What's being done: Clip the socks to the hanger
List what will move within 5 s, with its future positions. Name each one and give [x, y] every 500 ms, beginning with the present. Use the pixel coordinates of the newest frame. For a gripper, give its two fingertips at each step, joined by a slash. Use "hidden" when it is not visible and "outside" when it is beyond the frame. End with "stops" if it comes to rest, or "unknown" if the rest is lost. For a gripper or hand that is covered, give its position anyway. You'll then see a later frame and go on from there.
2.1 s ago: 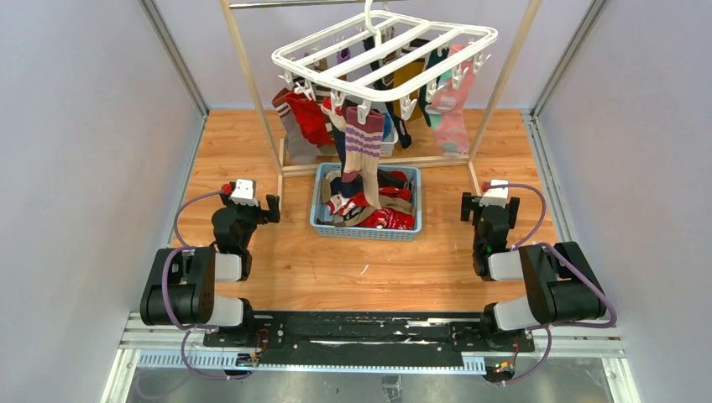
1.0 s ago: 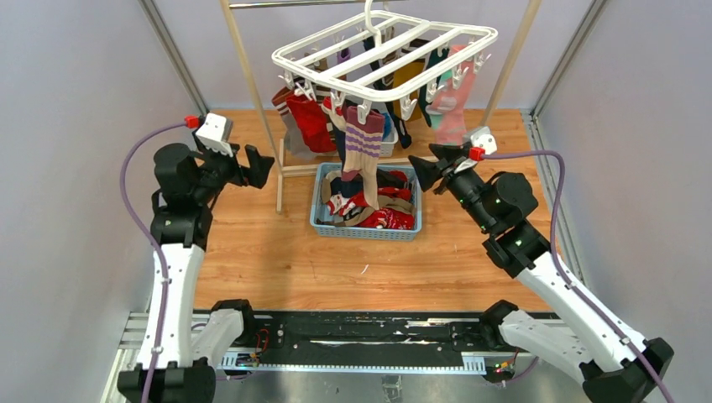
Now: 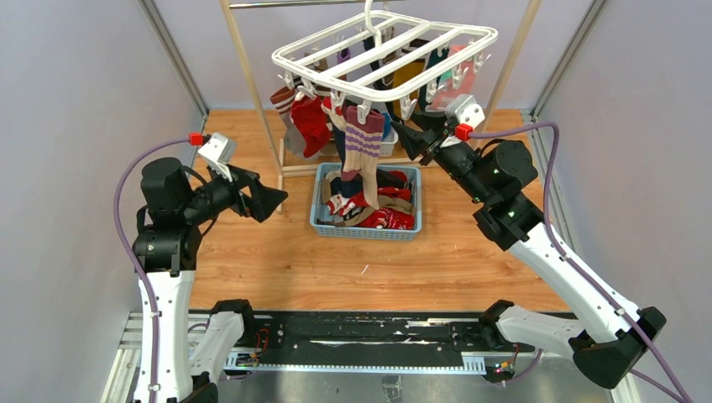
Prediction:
white clip hanger: [384, 60] [384, 60] [381, 58] [379, 58] [376, 58] [370, 58] [369, 57] [360, 57] stops
robot's left gripper: [260, 175]/[287, 191] [260, 178]/[287, 195] [259, 165]/[285, 183] [273, 137]/[293, 156] [298, 117]/[313, 132] [311, 116]/[325, 131] [319, 109]/[333, 120] [323, 109]/[326, 111] [317, 108]/[320, 109] stops
robot's right gripper: [392, 120]/[403, 110] [397, 110]/[402, 105] [373, 121]/[377, 117] [328, 125]/[332, 122] [316, 127]/[321, 124] [314, 125]/[318, 122] [313, 127]/[317, 124] [309, 132]/[320, 124] [347, 171]/[367, 159] [359, 203]/[370, 197] [370, 226]/[378, 223]

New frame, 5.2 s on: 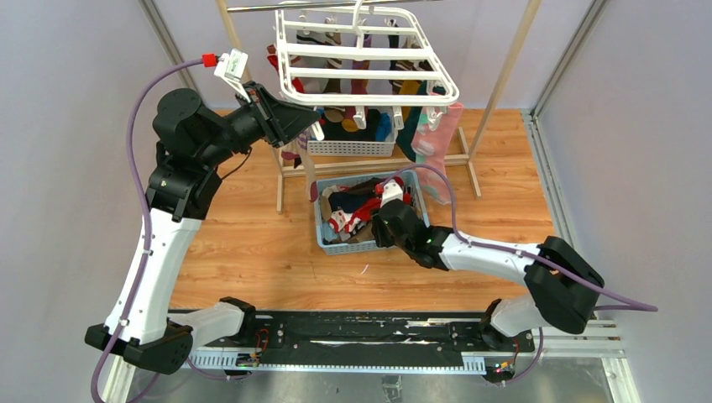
red sock with white cuff: [370, 205] [370, 207] hidden hidden hidden [352, 218] [358, 212] [369, 219] [380, 230] stops
robot's right gripper: [372, 229]/[381, 226] [351, 220]/[361, 205] [352, 226]/[355, 211] [348, 227]/[349, 212] [343, 229]/[344, 213] [344, 210]/[344, 210] [359, 201]/[359, 200] [365, 202]/[365, 201] [372, 203]/[373, 203] [375, 210]/[382, 209] [371, 211]/[379, 210]

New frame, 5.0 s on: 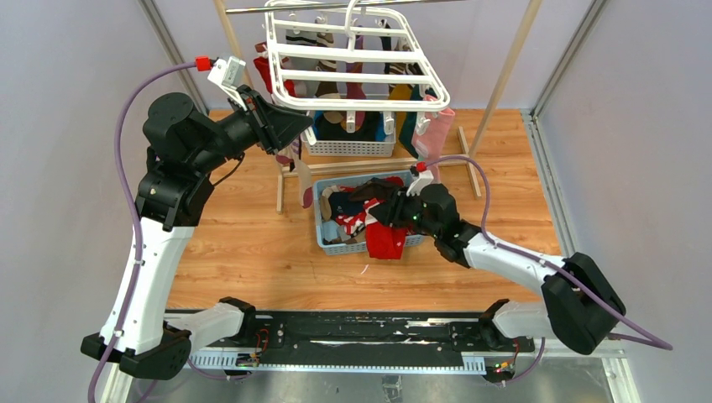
red sock with white cuff: [384, 233] [382, 227] [366, 203] [342, 191] [339, 182] [337, 187] [335, 179] [333, 178] [329, 182] [321, 182] [312, 171]
robot's left gripper: [309, 116]/[312, 118] [309, 116]/[312, 118] [310, 116]/[313, 118] [319, 117]/[321, 119] [321, 119]/[323, 121] [322, 122]/[324, 123] [321, 121]/[324, 124] [314, 125]/[326, 139] [310, 167]/[325, 182] [316, 176]/[326, 185] [312, 175]/[313, 175]
robot's right gripper: [371, 209]/[379, 208] [372, 205]/[373, 205] [356, 168]/[356, 167] [334, 158]/[334, 157] [333, 151]/[333, 150] [331, 146]/[331, 146] [332, 143]/[332, 142] [329, 143]/[329, 143] [325, 144]/[325, 144] [314, 148]/[314, 148] [327, 167]/[332, 155]

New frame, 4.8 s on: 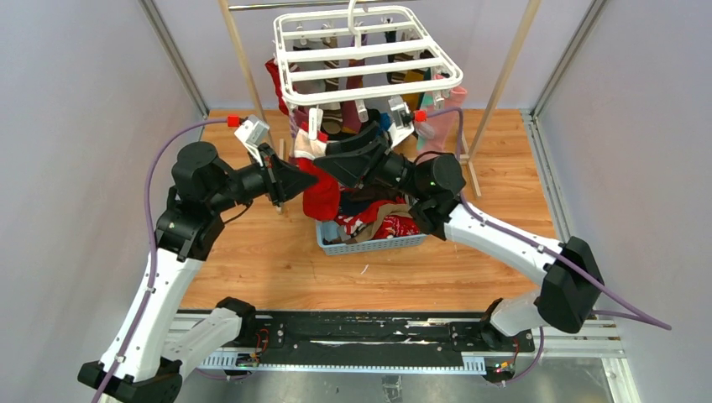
white clip hanger: [364, 59] [361, 58] [361, 58] [362, 59] [362, 59] [361, 63] [356, 63] [351, 63] stops
red sock with white cuff: [317, 177] [310, 169] [309, 169] [309, 169] [311, 169] [326, 148] [317, 151] [307, 157] [305, 150] [301, 151] [294, 157]
robot's left gripper: [317, 176]/[317, 177] [310, 173]/[310, 173] [309, 173]/[309, 174] [309, 173]/[309, 174] [308, 173]/[308, 173] [276, 157]/[303, 173] [282, 151]/[307, 174] [307, 119]/[326, 136] [313, 114]/[332, 129] [314, 109]/[333, 123] [313, 114]/[328, 123]
robot's right gripper: [314, 159]/[315, 150] [346, 154]/[357, 142] [337, 135]/[351, 126] [343, 116]/[358, 108] [348, 111]/[353, 109] [336, 127]/[341, 124] [323, 134]/[327, 130] [320, 135]/[324, 131] [320, 131]/[324, 128] [315, 129]/[319, 126] [308, 135]/[312, 132]

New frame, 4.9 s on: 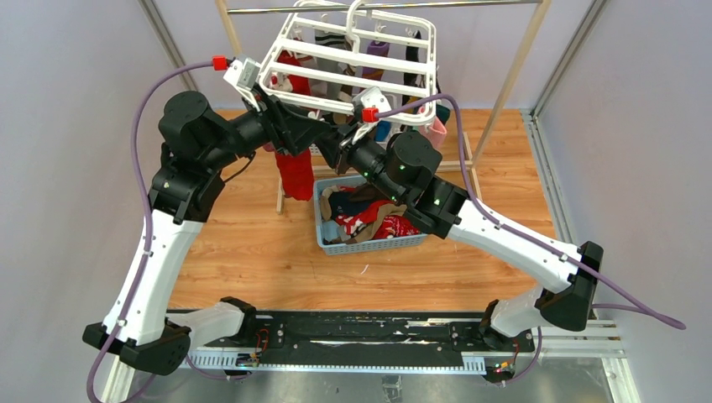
robot's left gripper: [314, 113]/[329, 122] [312, 115]/[325, 122] [312, 113]/[324, 119] [315, 112]/[317, 113] stops
robot's right gripper: [309, 134]/[313, 131] [306, 135]/[311, 132] [305, 135]/[309, 132] [313, 158]/[330, 144] [351, 207]/[368, 190] [354, 231]/[364, 215] [350, 226]/[356, 211] [355, 207]/[355, 207] [359, 198]/[359, 197] [354, 196]/[355, 196] [353, 219]/[359, 214]

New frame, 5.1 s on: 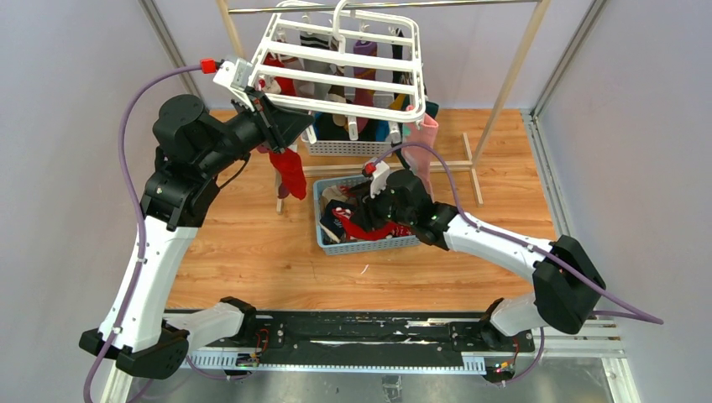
red patterned sock: [362, 227] [360, 228] [358, 230] [355, 228] [353, 228] [351, 227] [349, 225] [345, 215] [332, 194] [336, 180] [337, 180]
robot's right gripper: [351, 218]/[361, 211] [351, 216]/[363, 205] [357, 231]/[359, 223] [354, 254]/[355, 245] [346, 245]/[347, 234] [340, 231]/[341, 224] [337, 223]/[337, 222] [339, 202]/[339, 201] [336, 165]/[337, 164] [334, 155]/[334, 155] [327, 154]/[328, 153]

